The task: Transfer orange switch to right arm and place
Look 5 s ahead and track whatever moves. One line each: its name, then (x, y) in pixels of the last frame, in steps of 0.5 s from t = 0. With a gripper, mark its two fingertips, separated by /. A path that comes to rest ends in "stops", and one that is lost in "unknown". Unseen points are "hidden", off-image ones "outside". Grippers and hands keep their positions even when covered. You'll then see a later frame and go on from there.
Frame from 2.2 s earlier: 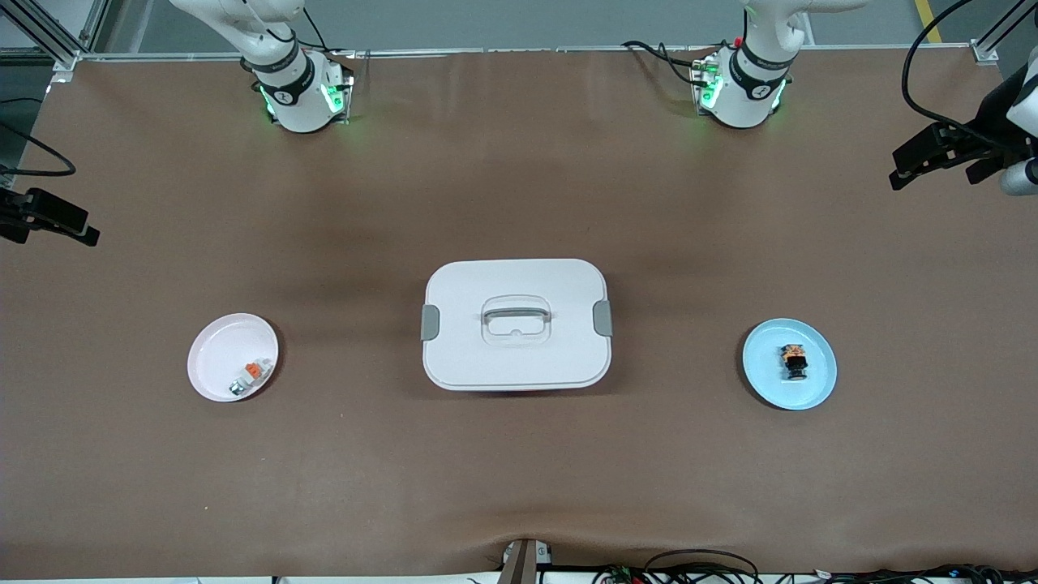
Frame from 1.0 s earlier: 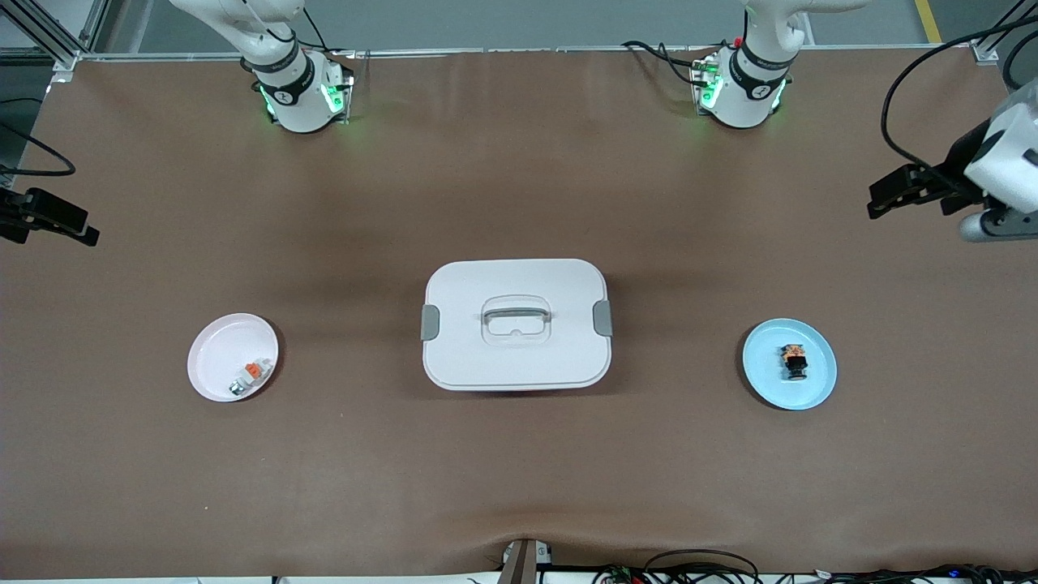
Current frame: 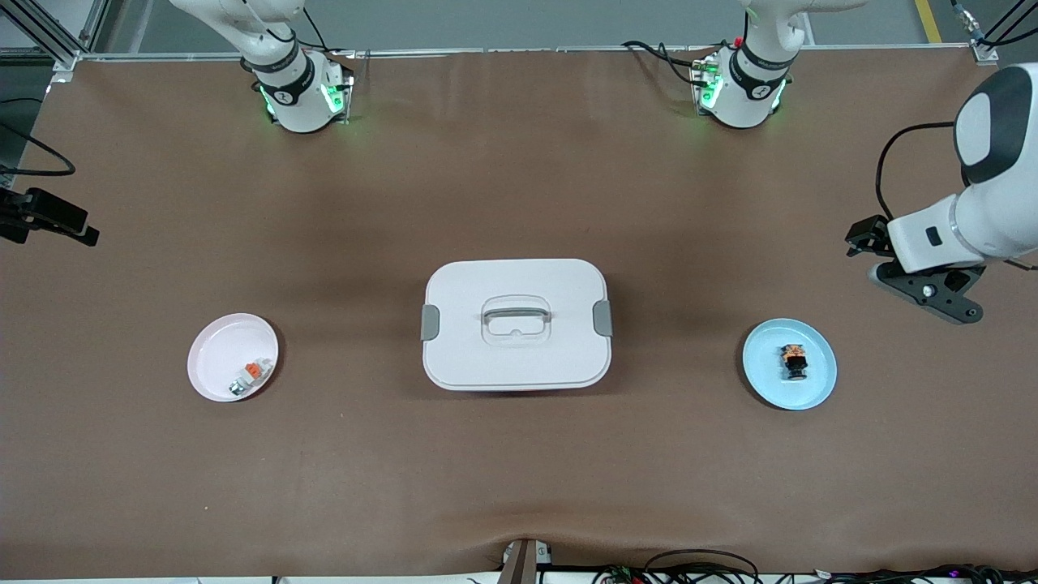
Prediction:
robot's left gripper: (854, 253)/(909, 281) (845, 285)/(893, 320) (837, 307)/(873, 349) (813, 319)/(842, 360) (813, 330)/(838, 371) (798, 336)/(818, 376) (796, 337)/(813, 377) (794, 343)/(808, 383) (792, 347)/(807, 387) (788, 349)/(802, 387) (789, 357)/(800, 388)

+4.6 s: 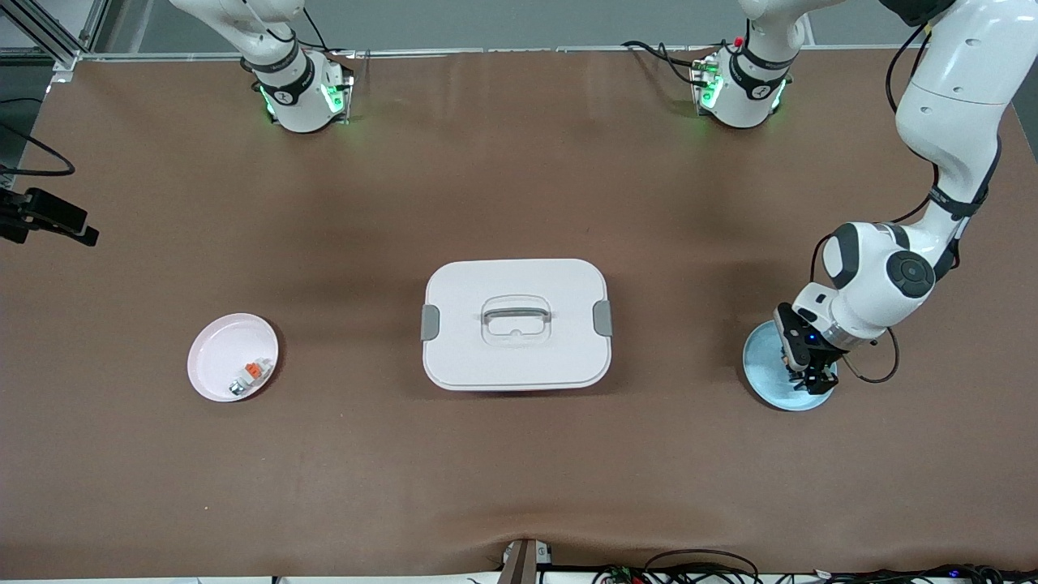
orange and black switch: (795, 362) (791, 366) (787, 372) (760, 369) (703, 352) (637, 327) (589, 284) (562, 260) (543, 247) stops
robot's left gripper: (788, 350)/(801, 387) (788, 358)/(799, 388) (782, 364)/(796, 396) (763, 363)/(782, 400) (709, 344)/(733, 382) (612, 304)/(626, 345) (575, 273)/(584, 315) (540, 235)/(543, 275) (538, 233)/(541, 274) (535, 234)/(538, 275) (533, 241)/(538, 282)
robot's right gripper: (29, 237)/(94, 240) (29, 237)/(94, 240) (29, 237)/(94, 240) (28, 237)/(94, 240) (28, 237)/(93, 240) (29, 234)/(94, 237) (31, 230)/(95, 233) (29, 230)/(94, 233) (28, 231)/(90, 235) (116, 225)/(147, 249) (170, 222)/(187, 254)

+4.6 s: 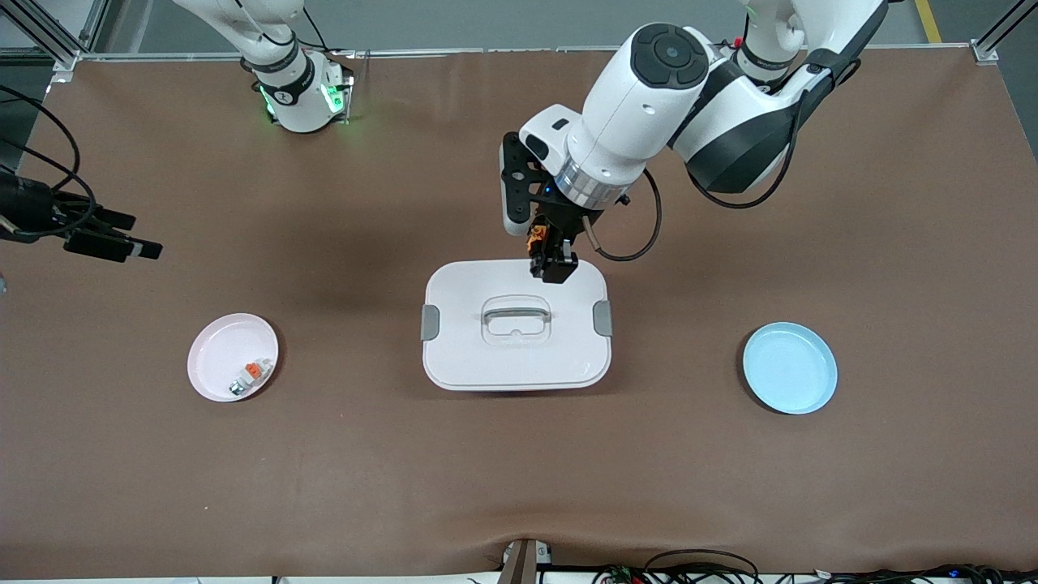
robot's right gripper: (135, 225)/(160, 251) (182, 222)/(199, 255) (241, 220)/(257, 260) (298, 217)/(325, 243) (311, 232)/(348, 234) (352, 253)/(392, 244) (405, 271)/(440, 259) (437, 281)/(469, 267) (479, 263)/(513, 245) (489, 261)/(523, 244) (501, 255)/(535, 237)

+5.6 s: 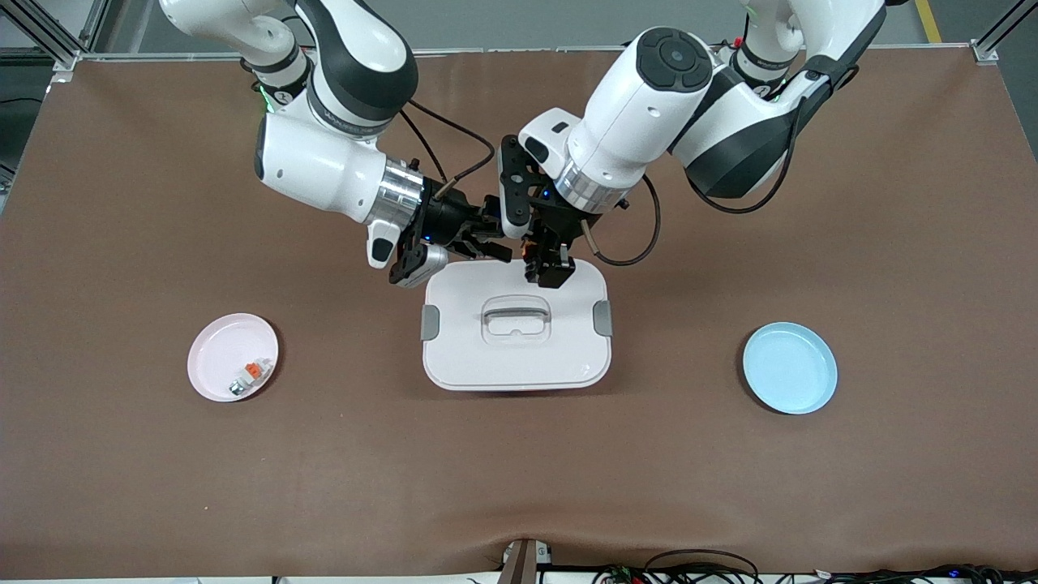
robot's right gripper: (513, 257)/(547, 240) (515, 263)/(549, 247) (517, 264)/(550, 249) (532, 262)/(550, 254) stops

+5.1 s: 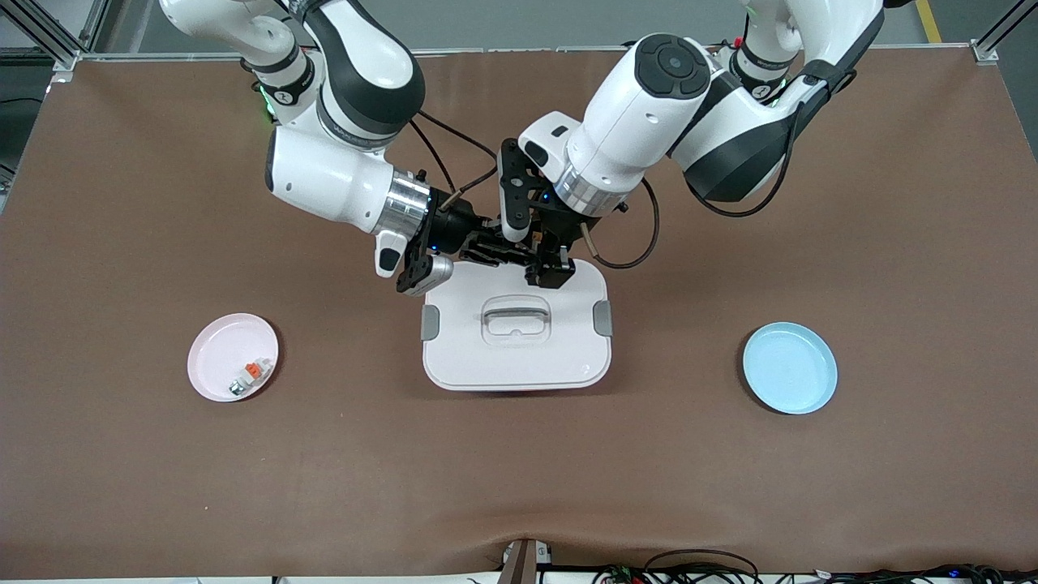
orange and black switch: (534, 250) (534, 253) (514, 275) (489, 297) (400, 307) (329, 312) (262, 319) (230, 321) (213, 325) (218, 333) (224, 339)
robot's left gripper: (528, 239)/(533, 282) (528, 233)/(535, 286) (530, 235)/(538, 289) (530, 233)/(540, 287) (530, 225)/(556, 277) (565, 251)/(610, 297) (644, 268)/(704, 292) (746, 283)/(811, 290) (876, 299)/(944, 292) (893, 270)/(965, 260) (906, 266)/(980, 253)
robot's right gripper: (537, 263)/(550, 257) (538, 262)/(551, 257) (534, 266)/(548, 259) (484, 294)/(500, 287) (389, 309)/(404, 297) (317, 321)/(329, 303) (249, 332)/(257, 313) (221, 333)/(229, 315) (205, 335)/(213, 319) (212, 343)/(220, 328) (214, 351)/(222, 336)

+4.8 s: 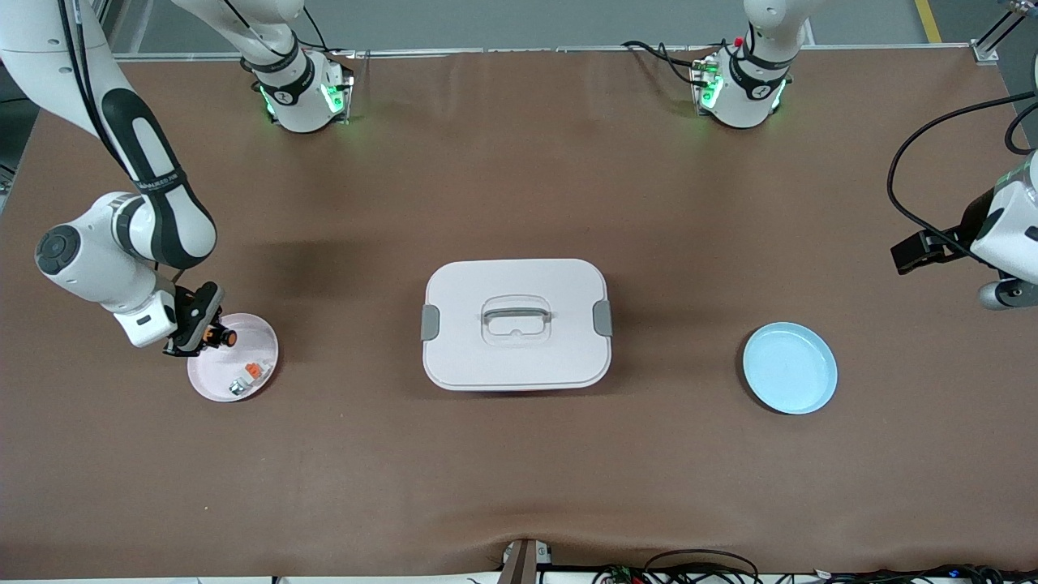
robot's left gripper: (903, 268)/(976, 256) (918, 271)/(994, 257) (917, 252)/(989, 237) (896, 234)/(966, 222) (876, 226)/(946, 218) (880, 223)/(950, 216) (890, 218)/(961, 210) (895, 212)/(965, 203) (901, 213)/(970, 202) (899, 216)/(968, 205) (908, 215)/(978, 204)
robot's right gripper: (212, 346)/(220, 331) (219, 353)/(227, 338) (224, 355)/(232, 340) (223, 356)/(231, 342) (217, 365)/(237, 328) (217, 363)/(238, 325) (193, 366)/(222, 328) (163, 358)/(204, 331) (129, 334)/(176, 322) (96, 301)/(146, 305) (88, 286)/(143, 290)

